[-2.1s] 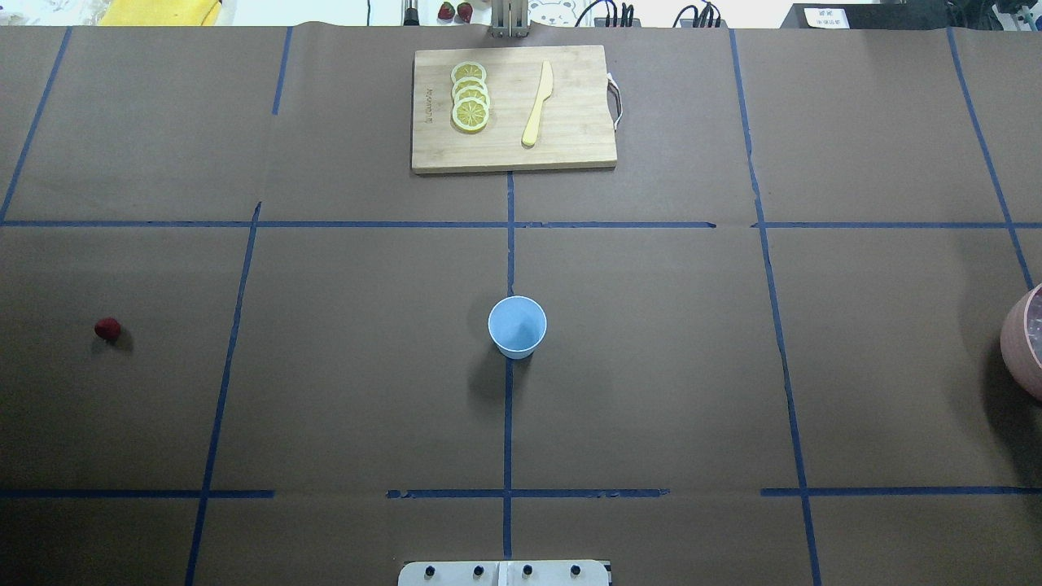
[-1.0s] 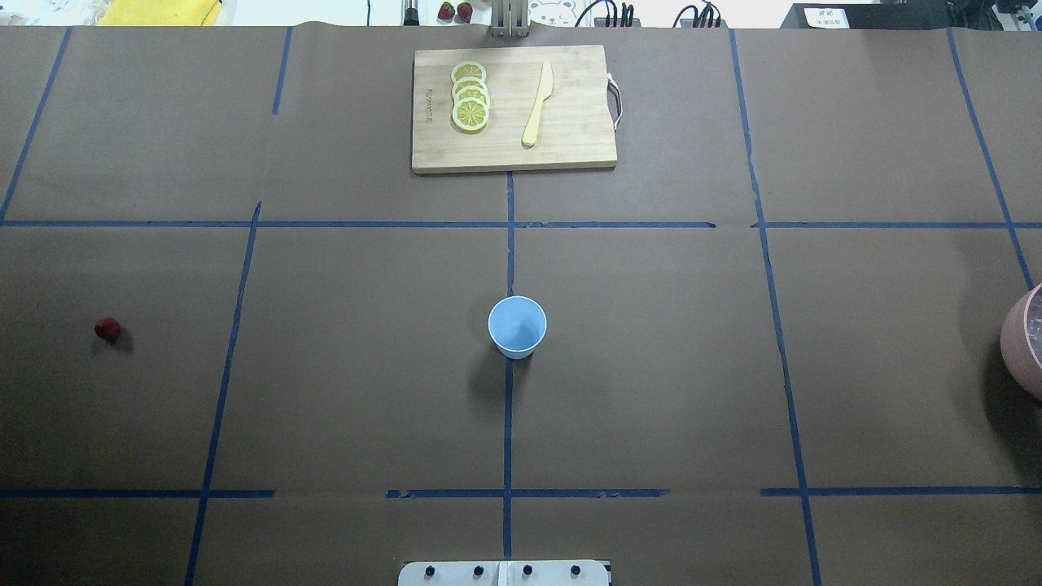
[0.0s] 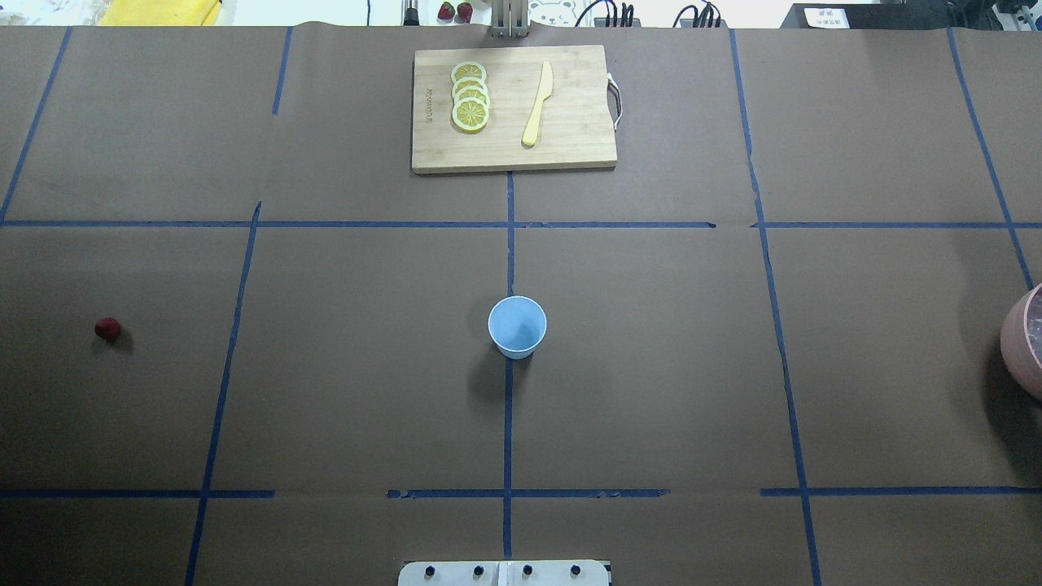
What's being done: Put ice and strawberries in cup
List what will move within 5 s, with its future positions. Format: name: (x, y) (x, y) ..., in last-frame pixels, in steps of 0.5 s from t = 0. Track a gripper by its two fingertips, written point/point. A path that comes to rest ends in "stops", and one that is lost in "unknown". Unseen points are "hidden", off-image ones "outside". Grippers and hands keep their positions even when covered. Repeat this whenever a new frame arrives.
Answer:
clear ice cube: hidden hidden hidden hidden hidden hidden (622, 269) (555, 284) (493, 301) (509, 310) (516, 314)
robot's right gripper: outside outside outside outside (1011, 274)/(1026, 273) (799, 255)/(816, 255) (628, 272)/(645, 273) (514, 294)/(531, 296) (483, 311)/(499, 313) (510, 323)/(526, 325) (514, 325)/(530, 327)

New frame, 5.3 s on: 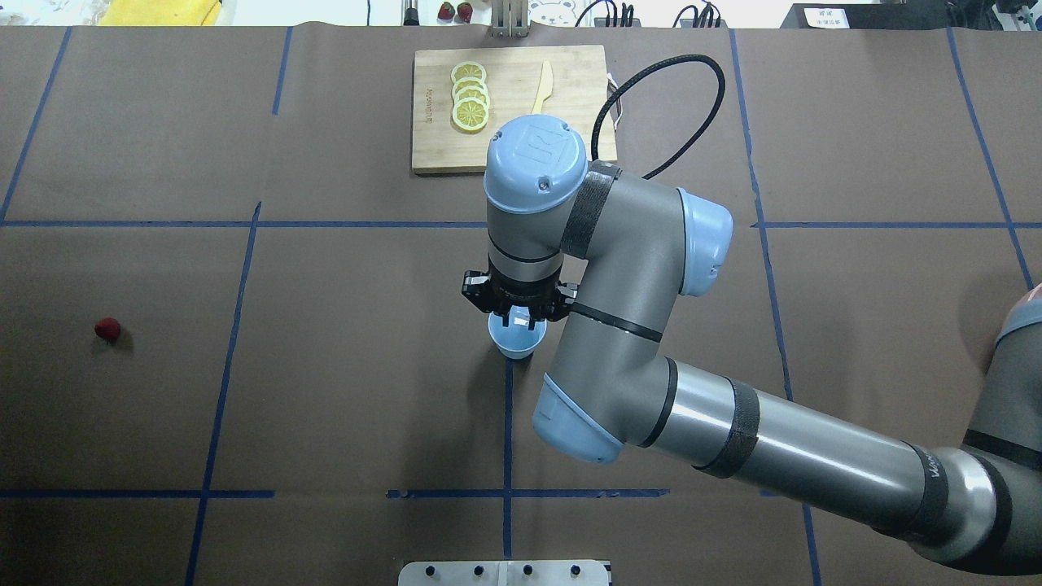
clear ice cube: (519, 316) (511, 337) stops
robot's right gripper: (509, 324)/(526, 326) (491, 319)/(535, 325) (518, 290)/(571, 299) (638, 266)/(712, 271) (772, 296)/(846, 286) (912, 306)/(983, 291) (1033, 315)/outside outside outside outside outside

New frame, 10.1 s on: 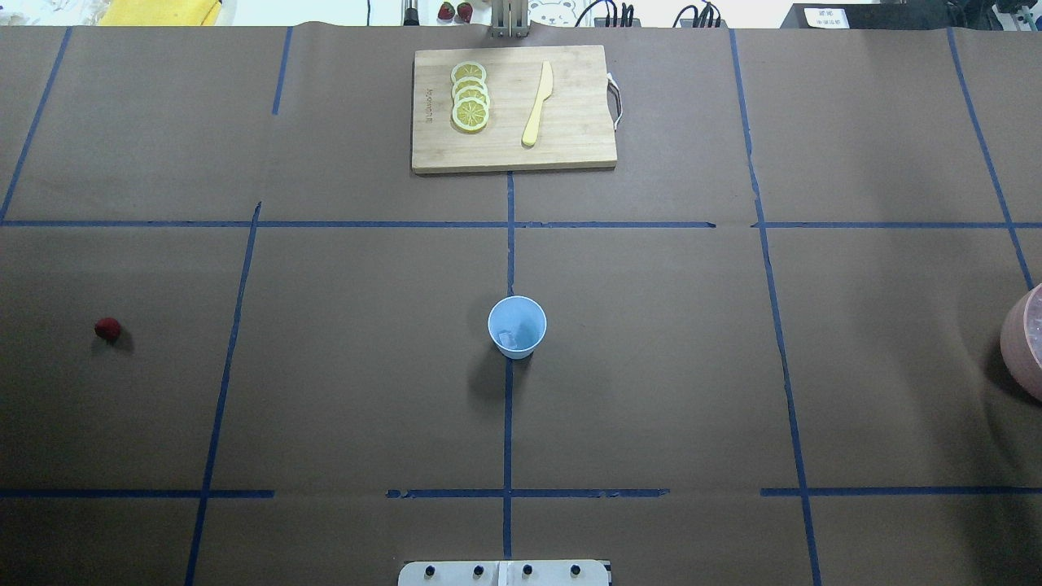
clear ice cube: hidden (847, 264) (747, 273) (589, 289) (543, 297) (526, 308) (525, 321) (523, 334) stops
robot's right gripper: outside (855, 265)/(870, 263) (660, 288)/(676, 287) (570, 296)/(587, 296) (528, 303)/(544, 303) (512, 314)/(528, 314) (504, 315)/(529, 314) (488, 312)/(542, 311) (542, 275)/(613, 278) (694, 257)/(770, 253) (857, 261)/(931, 253)

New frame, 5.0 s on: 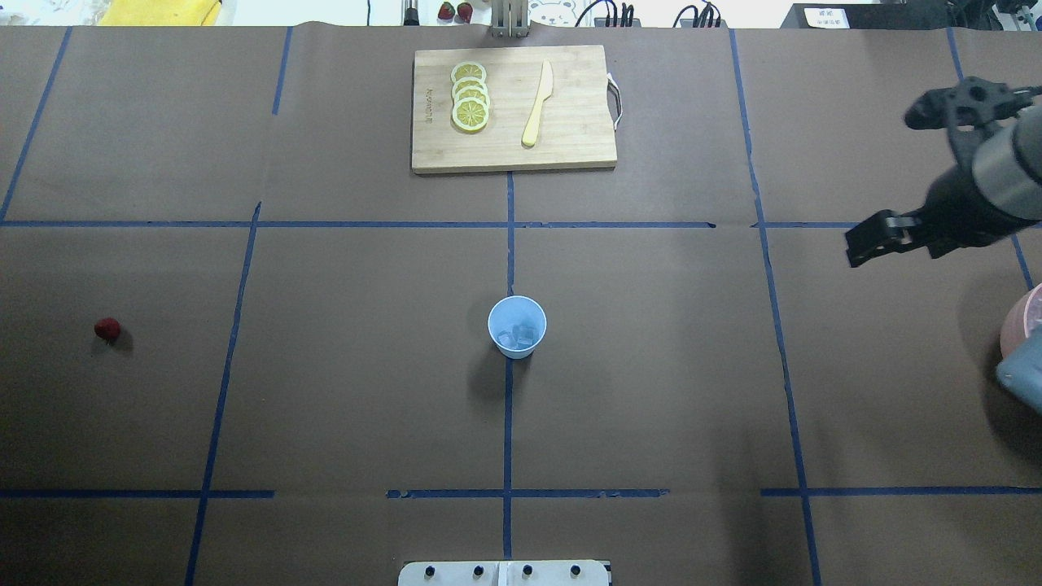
robot's right gripper: (869, 262)/(943, 253) outside outside outside outside outside outside outside outside outside outside

